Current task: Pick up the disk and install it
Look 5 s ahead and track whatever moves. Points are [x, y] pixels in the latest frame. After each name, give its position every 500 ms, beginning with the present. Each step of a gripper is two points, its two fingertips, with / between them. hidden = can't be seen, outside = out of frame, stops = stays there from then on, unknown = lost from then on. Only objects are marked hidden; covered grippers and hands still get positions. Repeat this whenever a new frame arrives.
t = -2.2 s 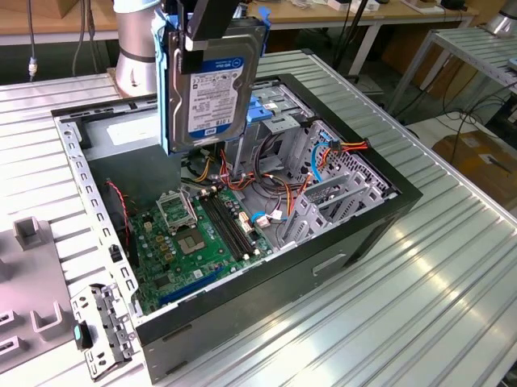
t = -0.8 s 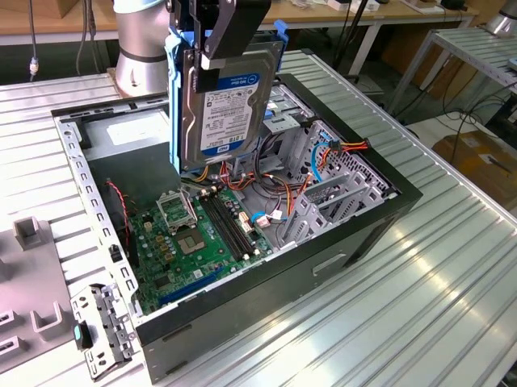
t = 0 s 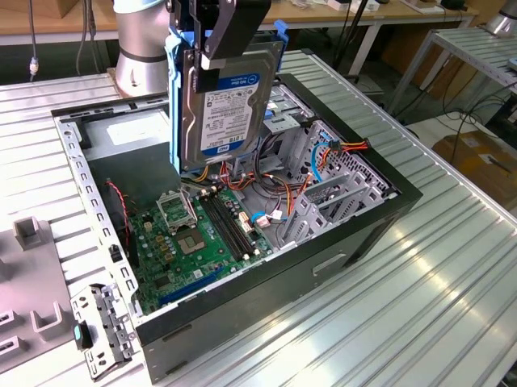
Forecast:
hard drive in blue caddy: [226, 102] [234, 105] [242, 109] [250, 112] [259, 112] [268, 111] [270, 110] [270, 110] [271, 110] [277, 110] [284, 110]
gripper: [195, 75]/[208, 91] [198, 78]/[211, 94] [204, 85]/[218, 102] [220, 86]/[234, 103] [234, 84]/[248, 101] [242, 83]/[256, 99] [243, 83]/[257, 99] [243, 83]/[257, 99] [243, 83]/[258, 99] [252, 81]/[267, 97] [258, 83]/[272, 98]

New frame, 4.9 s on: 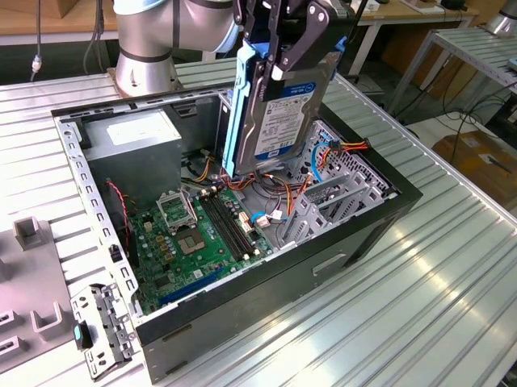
hard drive in blue caddy: [284, 110] [288, 112] [294, 113] [304, 112] [311, 114] [317, 117] [325, 121] [333, 125] [341, 129] [349, 134] [355, 141]
gripper: [257, 82]/[272, 98] [262, 85]/[277, 101] [268, 87]/[283, 103] [278, 85]/[294, 100] [286, 84]/[302, 99] [294, 91]/[310, 106] [303, 97]/[319, 113] [311, 101]/[327, 116] [327, 105]/[343, 119] [336, 110]/[352, 124] [342, 116]/[357, 130]

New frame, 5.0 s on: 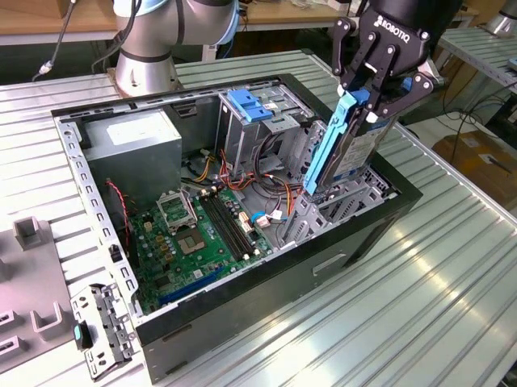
hard drive in blue caddy: [355, 141] [356, 145] [356, 147] [355, 150] [355, 151] [355, 151] [355, 152] [354, 154] [336, 186] [322, 210] [322, 210]
gripper: [342, 116]/[357, 130] [346, 122]/[361, 136] [345, 125]/[360, 139] [345, 126]/[360, 140] [344, 128]/[359, 141] [344, 129]/[358, 142] [344, 129]/[358, 143] [344, 129]/[358, 143] [340, 126]/[361, 147] [337, 134]/[357, 154] [340, 149]/[345, 153]

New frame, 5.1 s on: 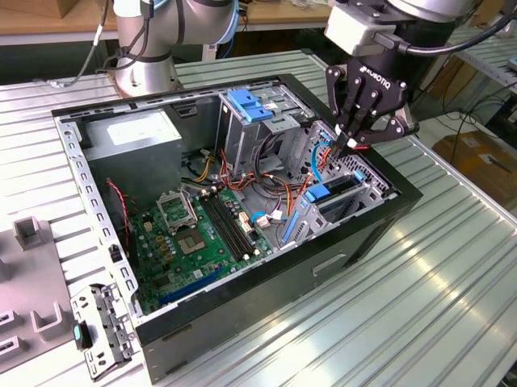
gripper: [340, 150]/[344, 154] [338, 159]/[339, 159] [335, 165]/[335, 165] [332, 170]/[332, 170] [330, 174]/[330, 174] [333, 173]/[333, 173] [340, 170]/[340, 170] [345, 168]/[345, 168] [350, 165]/[350, 166] [361, 160]/[361, 160] [362, 159]/[362, 159]

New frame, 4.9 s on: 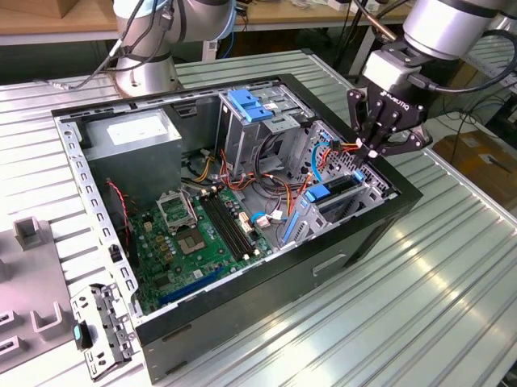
gripper: [361, 160]/[362, 160] [365, 153]/[365, 154] [366, 152]/[366, 152] [367, 152]/[367, 152] [370, 146]/[370, 146] [369, 138]/[370, 139] [367, 135]/[368, 136] [366, 135]/[370, 137] [363, 135]/[372, 139] stops

